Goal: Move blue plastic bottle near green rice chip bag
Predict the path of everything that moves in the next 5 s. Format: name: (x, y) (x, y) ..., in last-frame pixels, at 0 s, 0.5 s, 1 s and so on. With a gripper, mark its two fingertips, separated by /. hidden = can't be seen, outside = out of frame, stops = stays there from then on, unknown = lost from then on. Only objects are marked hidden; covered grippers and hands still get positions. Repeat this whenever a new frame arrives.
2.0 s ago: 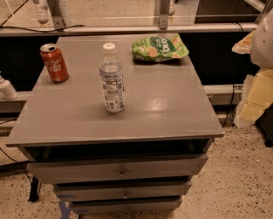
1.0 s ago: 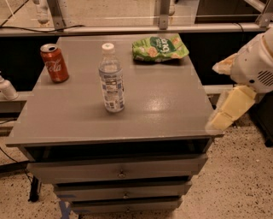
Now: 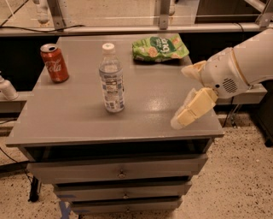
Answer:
clear plastic bottle with blue label: (112, 80) (112, 80) (112, 80) (112, 80) (113, 80) (112, 74) (120, 67) (134, 59) (144, 48) (152, 37) (169, 21)
robot gripper with yellow fingers: (174, 124)/(183, 71) (165, 117)/(172, 69) (149, 112)/(154, 69) (130, 109)/(134, 70) (110, 101)/(116, 69) (107, 93)/(112, 72) (115, 86)/(119, 71) (128, 80)/(133, 64) (136, 69)/(143, 53) (144, 57)/(150, 41) (160, 40)/(167, 24)

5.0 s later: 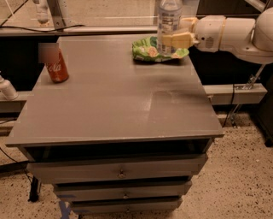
clear plastic bottle with blue label: (169, 21) (186, 24) (193, 29) (191, 33) (192, 37) (192, 41) (189, 44) stops
robot gripper with yellow fingers: (160, 40)/(167, 24) (176, 41)/(182, 27) (183, 45)/(189, 32) (180, 47)/(187, 36) (182, 51)/(188, 40) (181, 55)/(187, 44) (177, 58)/(185, 47) (177, 58)/(184, 48) (177, 58)/(184, 48) (177, 58)/(184, 48) (177, 61)/(186, 43)

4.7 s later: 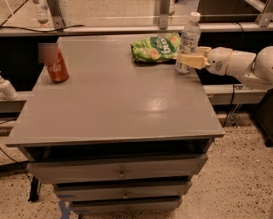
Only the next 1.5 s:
robot gripper with yellow fingers: (177, 58)/(184, 48) (177, 63)/(187, 41) (177, 64)/(189, 37) (195, 66)/(220, 25)

